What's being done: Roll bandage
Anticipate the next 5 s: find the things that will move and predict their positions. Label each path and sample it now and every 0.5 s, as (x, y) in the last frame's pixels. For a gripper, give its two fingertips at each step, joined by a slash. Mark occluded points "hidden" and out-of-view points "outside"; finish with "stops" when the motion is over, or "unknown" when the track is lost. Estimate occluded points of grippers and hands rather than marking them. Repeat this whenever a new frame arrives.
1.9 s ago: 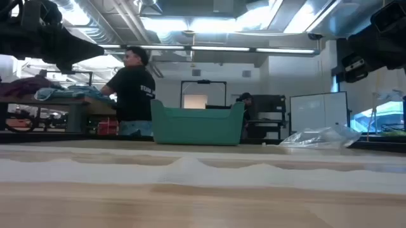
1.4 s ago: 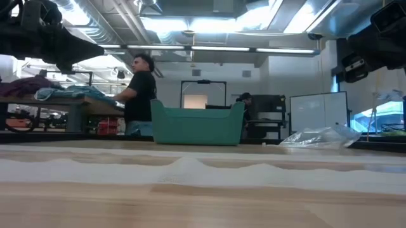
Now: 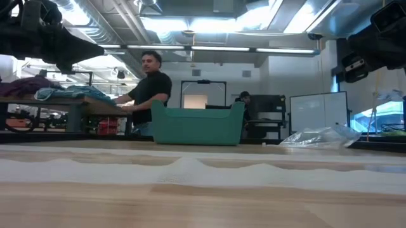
robot's left gripper: (102, 57)/(101, 56) (102, 57)/(101, 56) (102, 57)/(101, 56) (102, 57)/(101, 56) (102, 56)/(102, 56) (102, 35)/(102, 34) (106, 33)/(106, 33) (109, 40)/(109, 40) stops
robot's right gripper: (351, 48)/(350, 48) (351, 48)/(350, 48) (351, 48)/(350, 48) (351, 48)/(350, 48) (351, 48)/(350, 48) (351, 48)/(350, 48) (345, 51)/(344, 51) (330, 17)/(329, 18) (371, 58)/(371, 58) outside outside

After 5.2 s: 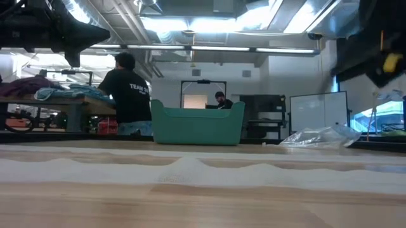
white gauze bandage: (213, 156) (213, 156) (236, 143) (260, 130) (277, 119) (268, 109) (249, 109) (238, 108) (236, 107) (233, 104) (229, 99)
robot's left gripper: (109, 39)/(109, 39) (109, 39)/(109, 39) (109, 40)/(109, 39) (112, 21)/(112, 21) outside outside outside (228, 10)/outside (226, 16)/(235, 2) (229, 12)/(234, 6) outside
robot's right gripper: outside outside outside (383, 97)/(381, 97) (325, 45)/(324, 44) (295, 15)/(294, 15) (256, 12)/(256, 10) (246, 29)/(246, 27) (243, 25)/(243, 23) (240, 22)/(239, 20) outside

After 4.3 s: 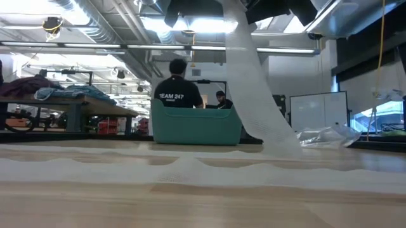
white gauze bandage: (235, 106) (230, 101) (226, 95) (222, 90) (222, 90) (217, 89) (225, 92) (227, 91) (223, 90) (225, 88) (224, 87)
robot's left gripper: (227, 16)/(235, 4) (233, 2)/(233, 1) outside outside outside outside outside outside outside outside outside
robot's right gripper: (241, 23)/(240, 21) (244, 10)/(243, 5) outside outside outside outside outside outside outside outside outside

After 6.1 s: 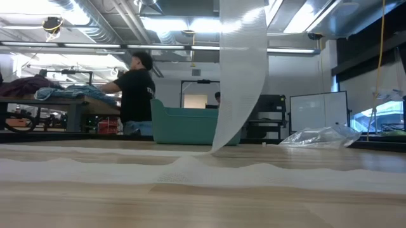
white gauze bandage: (222, 86) (222, 86) (217, 85) (208, 84) (209, 82) (209, 82) (208, 83) (204, 83) stops

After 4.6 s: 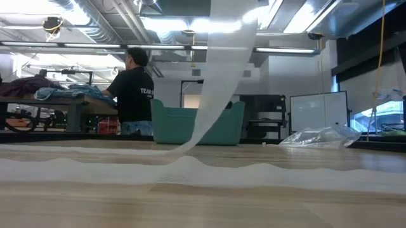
white gauze bandage: (204, 84) (203, 84) (202, 84) (201, 84) (201, 84) (195, 83) (188, 82) (190, 82) (192, 82) stops

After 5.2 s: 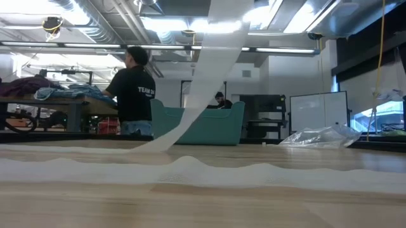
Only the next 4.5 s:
white gauze bandage: (194, 85) (196, 85) (198, 85) (199, 85) (197, 85) (185, 84) (175, 84) (175, 85) (178, 85) (181, 85)

